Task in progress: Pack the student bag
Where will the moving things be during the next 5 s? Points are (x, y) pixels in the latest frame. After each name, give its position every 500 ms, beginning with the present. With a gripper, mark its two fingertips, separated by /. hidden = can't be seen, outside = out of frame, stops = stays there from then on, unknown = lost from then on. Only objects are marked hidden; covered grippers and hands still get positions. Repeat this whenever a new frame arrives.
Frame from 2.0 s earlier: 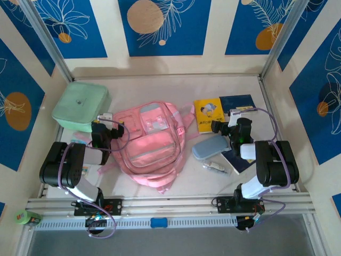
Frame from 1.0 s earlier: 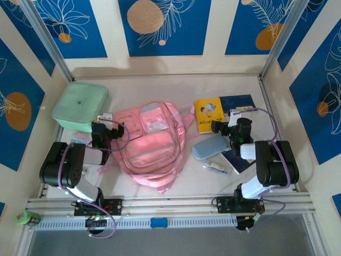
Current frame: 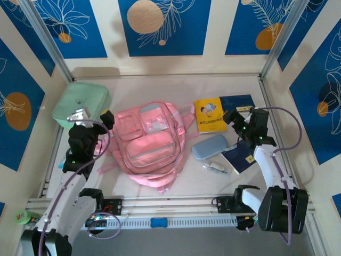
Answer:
pink backpack: (149, 144) (149, 144) (151, 140) (153, 136) (155, 132) (152, 130) (151, 130) (150, 129) (149, 122) (149, 120) (148, 119)
robot's left gripper: (88, 116)/(106, 110) (103, 147)/(118, 137) (113, 169)/(127, 158) (125, 163)/(137, 152) (128, 136)/(142, 127) (117, 124)/(133, 117) (133, 146)/(150, 141) (146, 165)/(162, 162) (137, 150)/(152, 143) (129, 134)/(146, 130) (156, 154)/(170, 157)
robot's right gripper: (227, 116)/(240, 127) (187, 132)/(203, 136) (175, 140)/(191, 141) (180, 140)/(182, 140) (180, 135)/(180, 135) (160, 145)/(169, 145) (180, 126)/(191, 131) (181, 130)/(186, 132) (180, 125)/(180, 125) (179, 127)/(179, 128) (178, 130)/(178, 130)

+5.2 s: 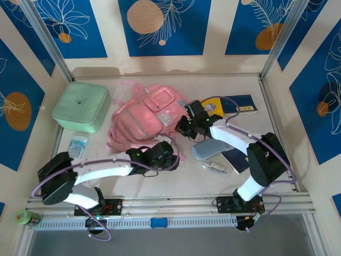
robot's left gripper: (162, 156)/(175, 159) (173, 143)/(183, 144) (170, 144)/(178, 144) (167, 145)/(175, 145) (170, 136)/(174, 136) (172, 136)/(173, 136) (166, 143)/(166, 143) (158, 146)/(159, 146) (159, 149)/(160, 149) stops
robot's right gripper: (177, 130)/(178, 130) (180, 129)/(180, 129) (180, 129)/(180, 129) (179, 129)/(179, 129) (179, 126)/(179, 127) (179, 126)/(179, 126) (180, 124)/(180, 124) (180, 124)/(180, 124) (178, 118)/(182, 122) (174, 137)/(182, 145) (170, 134)/(172, 136)

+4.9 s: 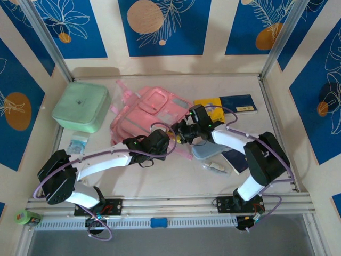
pink backpack: (150, 121) (148, 120) (147, 121) (147, 122) (150, 122) (152, 123) (152, 124) (152, 124) (152, 124) stops
robot's left gripper: (162, 149)/(162, 149) (160, 151)/(160, 151) (155, 154)/(155, 154) (155, 153)/(156, 153) (154, 153)/(155, 153) (149, 155)/(149, 155) (152, 154)/(152, 154) (153, 155)/(153, 155) (149, 155)/(149, 155) (141, 154)/(141, 154) (142, 153)/(143, 153)
robot's right gripper: (169, 133)/(173, 137) (174, 127)/(175, 127) (172, 122)/(177, 125) (164, 137)/(171, 144) (170, 138)/(170, 138) (178, 126)/(182, 129) (169, 141)/(178, 149) (164, 144)/(167, 146) (176, 141)/(177, 141) (180, 140)/(186, 141) (163, 150)/(169, 142)

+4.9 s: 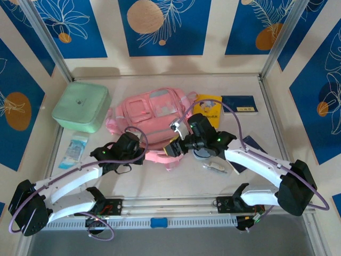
pink backpack: (154, 126) (154, 126) (154, 126) (153, 128) (152, 130) (151, 132) stops
robot's left gripper: (143, 153)/(143, 153) (143, 153)/(143, 153) (142, 153)/(142, 153) (130, 147)/(130, 147) (118, 141)/(118, 141) (114, 139)/(118, 138) (111, 138)/(122, 134) (145, 136)/(158, 135) (182, 119)/(193, 119) (196, 115)/(204, 114) (195, 118)/(203, 118)
robot's right gripper: (165, 148)/(172, 141) (151, 153)/(154, 144) (148, 154)/(149, 151) (148, 152)/(148, 151) (145, 156)/(145, 156) (139, 161)/(141, 156) (151, 146)/(160, 138) (193, 127)/(208, 130) (214, 119)/(223, 126) (215, 114)/(223, 122) (213, 118)/(221, 125)

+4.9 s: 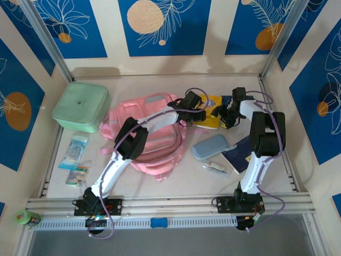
yellow book: (207, 111) (206, 111) (206, 110) (206, 109) (204, 102) (186, 98) (166, 110) (159, 116) (156, 114) stops
robot's left gripper: (195, 118)/(203, 117) (194, 118)/(201, 118) (193, 118)/(200, 118) (193, 118)/(200, 117) (184, 110)/(194, 109) (152, 116)/(163, 111) (146, 131)/(153, 122) (144, 127)/(149, 117) (144, 122)/(147, 113) (142, 120)/(144, 116) (145, 118)/(146, 117)
robot's right gripper: (213, 117)/(221, 124) (210, 114)/(219, 121) (209, 108)/(215, 114) (211, 110)/(213, 112) (210, 102)/(210, 102) (194, 89)/(194, 89) (174, 110)/(174, 110) (168, 113)/(168, 113) (166, 114)/(166, 114) (167, 118)/(167, 118) (167, 122)/(172, 127)

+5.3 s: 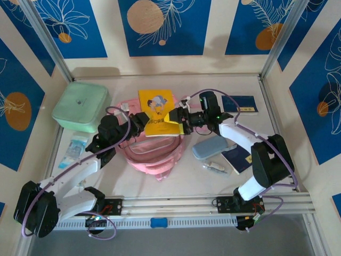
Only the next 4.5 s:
yellow book: (159, 113) (160, 112) (169, 114) (184, 119) (201, 125) (201, 125) (202, 125) (202, 130) (179, 140) (162, 136)
robot's left gripper: (150, 116)/(151, 115) (151, 118)/(151, 116) (151, 120)/(152, 118) (147, 131)/(156, 131) (158, 140)/(167, 147) (158, 140)/(166, 147) (163, 139)/(163, 139) (160, 124)/(160, 124) (156, 116)/(156, 116) (154, 113)/(154, 113)
robot's right gripper: (165, 120)/(171, 129) (167, 117)/(170, 122) (171, 123)/(172, 124) (192, 124)/(193, 125) (207, 133)/(208, 134) (206, 133)/(208, 134) (208, 132)/(209, 133) (208, 138)/(209, 139) (187, 145)/(188, 146) (166, 141)/(167, 142)

